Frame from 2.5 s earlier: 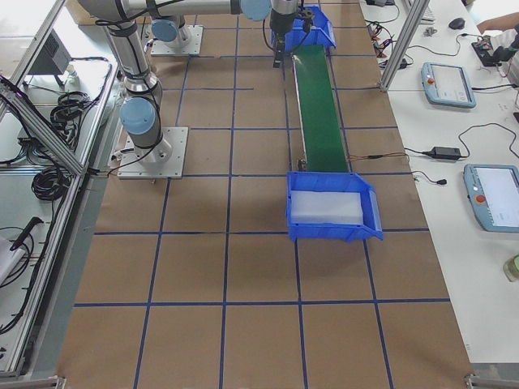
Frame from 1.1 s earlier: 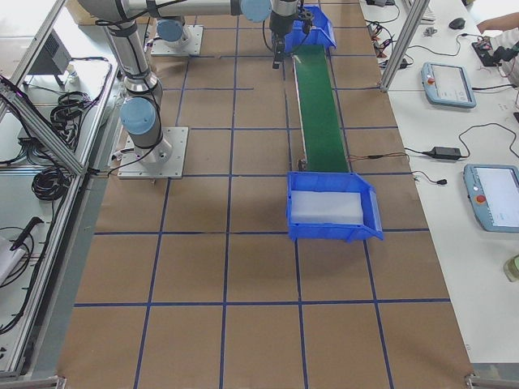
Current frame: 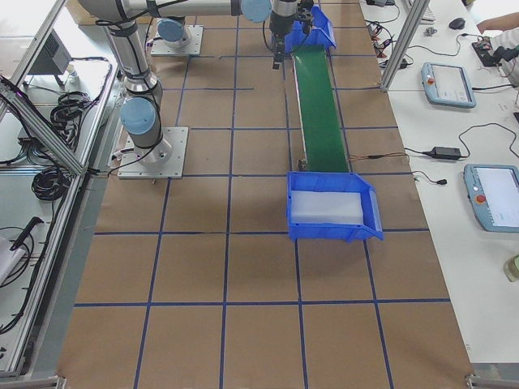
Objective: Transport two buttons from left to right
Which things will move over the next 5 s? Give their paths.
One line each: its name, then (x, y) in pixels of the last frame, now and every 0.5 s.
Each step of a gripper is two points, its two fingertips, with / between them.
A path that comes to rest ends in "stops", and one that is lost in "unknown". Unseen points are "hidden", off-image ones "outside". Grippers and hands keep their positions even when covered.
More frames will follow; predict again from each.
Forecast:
red push button: hidden hidden hidden hidden hidden hidden hidden (310, 48) (310, 55) (310, 59) (310, 61)
robot's left gripper: (298, 23)/(283, 23) (296, 34)/(281, 32) (294, 36)/(281, 35) (294, 33)/(287, 32) (303, 19)/(296, 20) (308, 20)/(303, 23) (310, 39)/(308, 44) (313, 48)/(314, 53) (312, 52)/(313, 58) (314, 40)/(315, 52) (312, 11)/(306, 21)

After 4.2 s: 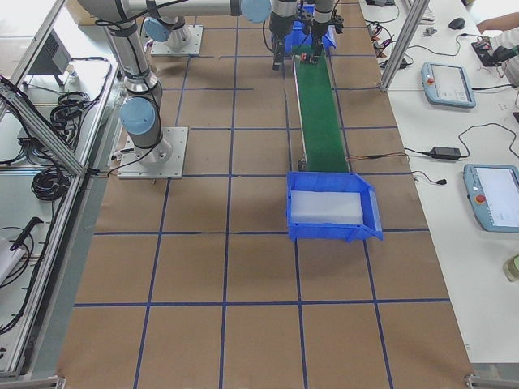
red push button: (310, 58) (310, 60) (310, 61) (311, 63) (311, 65) (311, 67) (311, 69) (312, 71) (312, 73) stops
robot's left gripper: (313, 49)/(314, 58) (315, 27)/(313, 38) (311, 5)/(302, 13) (311, 9)/(297, 12) (316, 22)/(300, 21) (321, 32)/(304, 30) (319, 36)/(302, 33) (317, 37)/(303, 35) (314, 35)/(307, 34) (314, 20)/(307, 21) (319, 13)/(312, 15)

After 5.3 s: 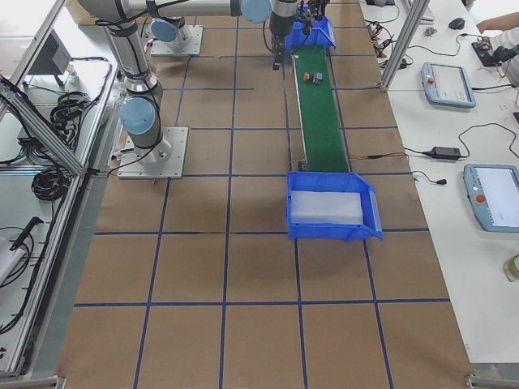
red push button: (313, 78) (313, 80) (314, 82) (314, 84) (314, 86) (314, 88) (315, 90) (315, 92) (316, 95) (316, 97) (317, 99)
yellow push button: hidden hidden (313, 51) (308, 57) (307, 61) (307, 63) (307, 65) (307, 67) (307, 68) stops
robot's left gripper: (321, 15)/(316, 19) (321, 31)/(320, 37) (320, 46)/(321, 51) (314, 54)/(315, 59) (312, 52)/(314, 59) (311, 21)/(314, 31) outside/(293, 5) outside/(281, 1) outside stops
robot's right gripper: (274, 54)/(275, 69) (274, 54)/(275, 69) (274, 54)/(275, 70) (274, 54)/(275, 70) (274, 54)/(275, 70) (273, 55)/(275, 70) (274, 54)/(275, 69) (274, 54)/(275, 69) (275, 54)/(277, 69) (287, 61)/(289, 76) (308, 75)/(310, 90)

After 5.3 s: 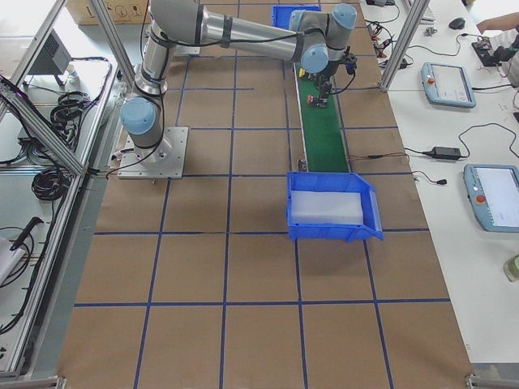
red push button: (317, 100) (317, 103) (317, 105) (318, 107) (318, 108) (319, 107) (322, 119) (325, 134) (325, 164) (323, 189) (319, 201)
yellow push button: (308, 74) (308, 76) hidden hidden hidden (310, 83) hidden hidden hidden (311, 92) (311, 94)
robot's right gripper: (316, 86)/(319, 102) (317, 95)/(320, 110) (319, 98)/(322, 113) (318, 100)/(321, 114) (323, 104)/(325, 115) (324, 102)/(326, 109) (331, 102)/(333, 109) (333, 132)/(336, 141) (333, 171)/(337, 181) (331, 186)/(333, 195) (326, 199)/(328, 209)

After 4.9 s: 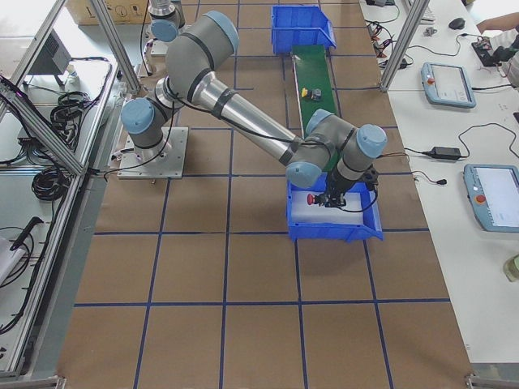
red push button: (319, 200) (319, 206) stops
yellow push button: (311, 94) (312, 96) (312, 98) (312, 100) (312, 103) (313, 105) (313, 106) (314, 109) (314, 111) (318, 111) (326, 110)
robot's right gripper: (326, 196)/(328, 206) (326, 206)/(328, 215) (327, 206)/(329, 216) (336, 186)/(342, 208) (337, 135)/(348, 154) (328, 94)/(341, 109) (323, 89)/(330, 104) (321, 94)/(324, 109) (320, 105)/(322, 120) (319, 106)/(320, 113) (324, 101)/(325, 108)

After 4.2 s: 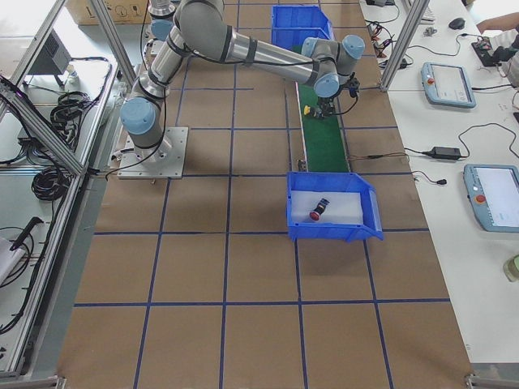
yellow push button: (314, 112) (322, 111) (330, 109) (338, 128) (346, 162) (350, 188) (347, 198) (342, 206) (342, 209) stops
robot's right gripper: (319, 105)/(320, 118) (320, 104)/(321, 111) (331, 100)/(333, 107) (350, 121)/(352, 129) (354, 156)/(358, 165) (357, 182)/(362, 192) (354, 194)/(359, 203) (348, 199)/(352, 208) (347, 200)/(351, 210) (351, 193)/(357, 208) (346, 147)/(357, 168)

